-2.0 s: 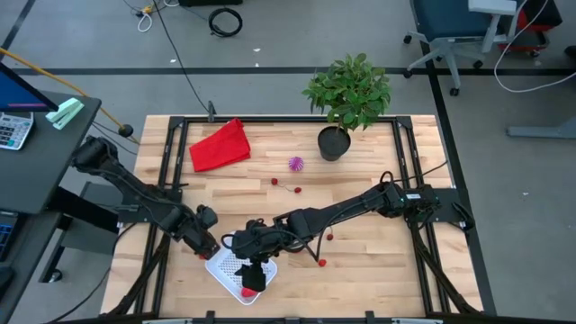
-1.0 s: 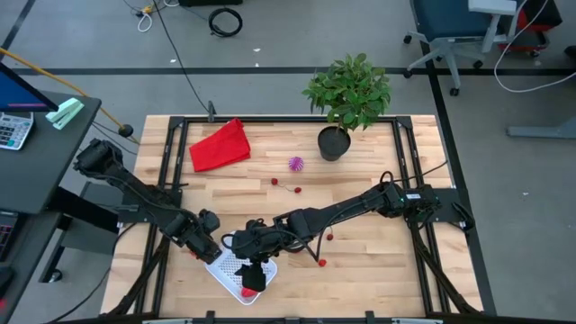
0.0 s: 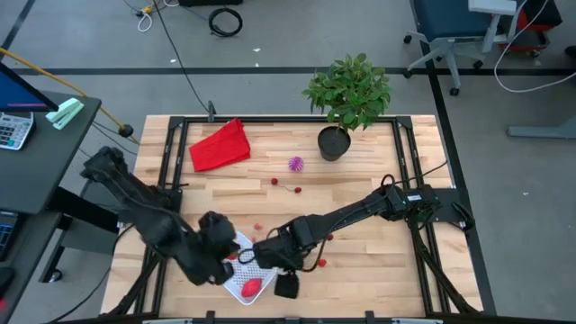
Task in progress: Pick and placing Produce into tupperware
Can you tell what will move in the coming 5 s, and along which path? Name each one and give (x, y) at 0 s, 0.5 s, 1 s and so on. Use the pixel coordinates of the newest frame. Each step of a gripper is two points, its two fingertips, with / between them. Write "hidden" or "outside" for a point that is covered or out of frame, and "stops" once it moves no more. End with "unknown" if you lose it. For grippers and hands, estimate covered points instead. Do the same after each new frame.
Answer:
red strawberry: (231, 254) hidden hidden hidden (248, 267) stops
robot's left gripper: (241, 248)/(241, 249) (257, 272)/(258, 274) (262, 270)/(263, 275) (263, 256)/(264, 259) (245, 237)/(245, 240) (234, 220)/(234, 221) (222, 209)/(221, 210) (210, 199)/(210, 200) stops
robot's right gripper: (285, 286)/(288, 270) (306, 282)/(308, 265) (316, 280)/(317, 262) (302, 260)/(302, 245) (294, 250)/(295, 235) (297, 253)/(298, 240) (294, 250)/(295, 247) (290, 247)/(292, 241) (290, 254)/(294, 239) (299, 256)/(303, 242) (296, 251)/(300, 242)

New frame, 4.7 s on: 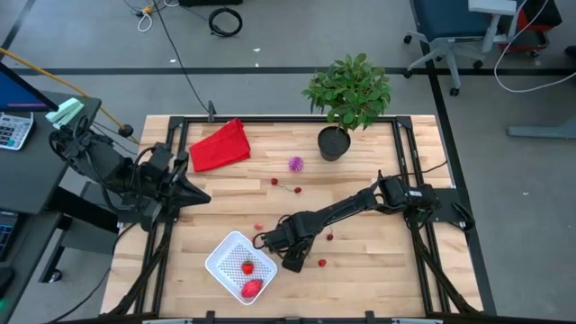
dark red cherry: hidden hidden hidden hidden (234, 257) hidden hidden hidden (264, 271) stops
robot's left gripper: (210, 199)/(210, 200) (210, 199)/(210, 200) (210, 199)/(210, 200) (201, 185)/(200, 187) (193, 176)/(192, 177) (195, 179)/(194, 180) (196, 180)/(195, 181) (203, 182)/(202, 184) (227, 191)/(227, 194) (262, 182)/(265, 193) (285, 188)/(287, 196)
robot's right gripper: (296, 255)/(301, 242) (297, 248)/(298, 243) (292, 238)/(292, 236) (236, 227)/(237, 225) (232, 267)/(232, 265) (248, 272)/(248, 269) (253, 271)/(253, 266) (247, 264)/(249, 254) (269, 234)/(270, 224) (305, 209)/(306, 198) (315, 201)/(316, 190)

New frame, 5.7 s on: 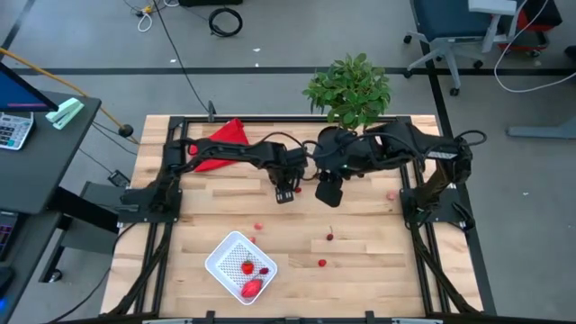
robot's left gripper: (286, 183)/(287, 191) (284, 180)/(285, 186) (285, 181)/(287, 187) (280, 183)/(280, 183) (270, 186)/(270, 186) (253, 233)/(253, 233) (253, 272)/(253, 272) (259, 271)/(260, 274) (260, 265)/(262, 270) (254, 220)/(256, 226) (255, 213)/(258, 223)
robot's right gripper: (314, 177)/(317, 167) (314, 174)/(318, 164) (314, 174)/(317, 164) (314, 174)/(318, 164) (313, 173)/(318, 164) (313, 171)/(317, 162) (312, 171)/(317, 162) (316, 183)/(319, 174) (320, 194)/(323, 183) (320, 192)/(323, 182) (319, 186)/(323, 176)

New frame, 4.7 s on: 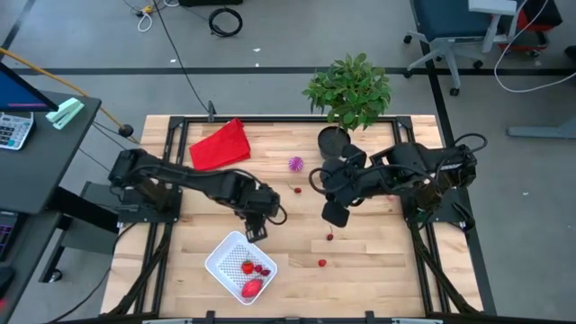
robot's left gripper: (258, 213)/(260, 222) (256, 217)/(259, 227) (256, 222)/(260, 232) (259, 224)/(263, 232) (259, 226)/(260, 228) (264, 226)/(265, 228) (235, 251)/(236, 253) (237, 268)/(240, 272) (237, 266)/(242, 274) (251, 242)/(254, 248) (252, 216)/(256, 224)
robot's right gripper: (319, 191)/(323, 181) (318, 183)/(322, 173) (317, 173)/(322, 164) (317, 173)/(322, 164) (317, 173)/(322, 164) (317, 173)/(322, 164) (317, 173)/(322, 164) (317, 173)/(322, 164) (316, 173)/(320, 164) (313, 173)/(318, 164) (312, 167)/(317, 158)

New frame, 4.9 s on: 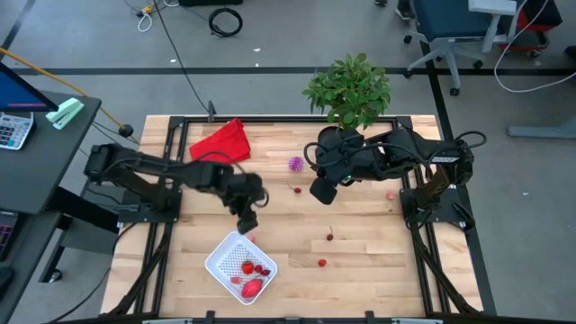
small pink fruit: (253, 239) hidden hidden hidden hidden hidden hidden hidden hidden hidden (238, 278)
robot's left gripper: (254, 217)/(257, 226) (250, 227)/(254, 234) (249, 239)/(252, 247) (253, 237)/(255, 241) (268, 235)/(268, 235) (248, 255)/(248, 256) (239, 280)/(240, 283) (234, 277)/(237, 286) (248, 253)/(248, 258) (254, 182)/(255, 189) (254, 118)/(257, 124)
robot's right gripper: (312, 167)/(317, 158) (311, 164)/(317, 155) (311, 162)/(317, 153) (312, 160)/(317, 151) (315, 161)/(320, 152) (318, 161)/(324, 152) (318, 161)/(323, 152) (318, 165)/(323, 156) (310, 175)/(314, 166) (301, 202)/(305, 189) (289, 193)/(294, 182)

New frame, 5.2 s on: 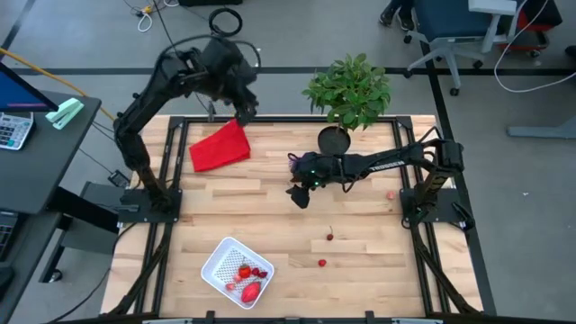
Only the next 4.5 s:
red cherry: hidden hidden hidden hidden (275, 217) hidden hidden hidden (259, 263) (259, 263)
robot's left gripper: (256, 99)/(259, 104) (250, 88)/(254, 93) (251, 88)/(254, 94) (251, 88)/(254, 94) (252, 82)/(255, 88) (256, 73)/(260, 78) (250, 86)/(254, 90) (252, 101)/(254, 104) (250, 102)/(253, 104) (245, 123)/(249, 129)
robot's right gripper: (286, 192)/(290, 182) (281, 189)/(286, 179) (285, 192)/(289, 183) (288, 187)/(288, 186) (271, 200)/(271, 200) (253, 240)/(253, 240) (235, 280)/(235, 280) (247, 286)/(246, 281) (250, 264)/(249, 253) (303, 200)/(304, 190)

